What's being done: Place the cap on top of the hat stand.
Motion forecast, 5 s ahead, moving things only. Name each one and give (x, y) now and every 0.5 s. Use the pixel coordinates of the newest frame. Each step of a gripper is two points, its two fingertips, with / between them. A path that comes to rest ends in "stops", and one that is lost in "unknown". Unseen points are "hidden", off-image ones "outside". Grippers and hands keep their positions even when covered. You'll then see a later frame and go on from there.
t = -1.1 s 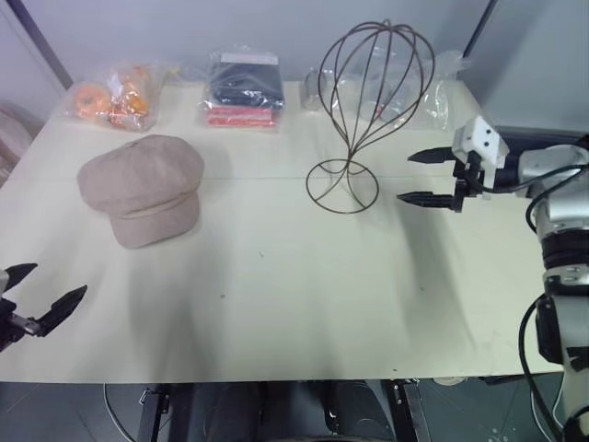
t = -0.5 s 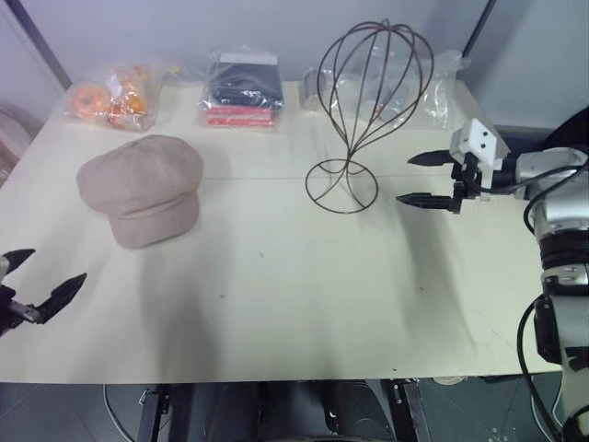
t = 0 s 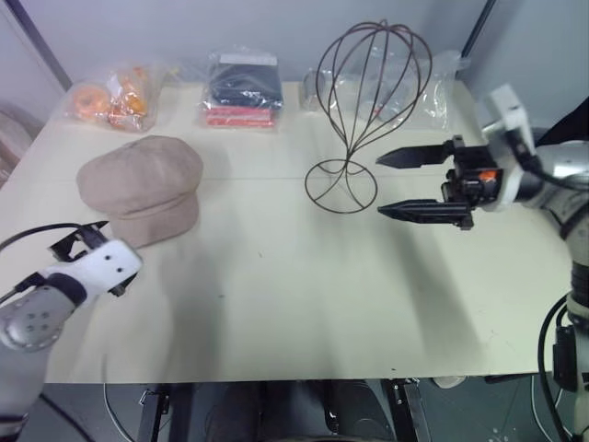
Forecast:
beige newsboy cap: (142, 189) (151, 178) (166, 164) hidden hidden (388, 92) (381, 92) (379, 92) (374, 87) (372, 80) (376, 85)
left gripper: (109, 221)/(140, 264) (144, 192)/(166, 226) (155, 188)/(162, 198) outside outside (335, 111)/(338, 164) (259, 152)/(278, 199) (229, 150)/(248, 184) (226, 141)/(247, 173) (226, 138)/(246, 170) (229, 130)/(249, 164)
right gripper: (375, 162)/(376, 209) (379, 144)/(375, 192) (400, 142)/(389, 187) (473, 103)/(450, 152) (485, 107)/(454, 154) (451, 137)/(415, 180) (404, 160)/(372, 208) (351, 134)/(331, 171) (348, 134)/(349, 153) (371, 128)/(378, 148) (407, 137)/(404, 167)

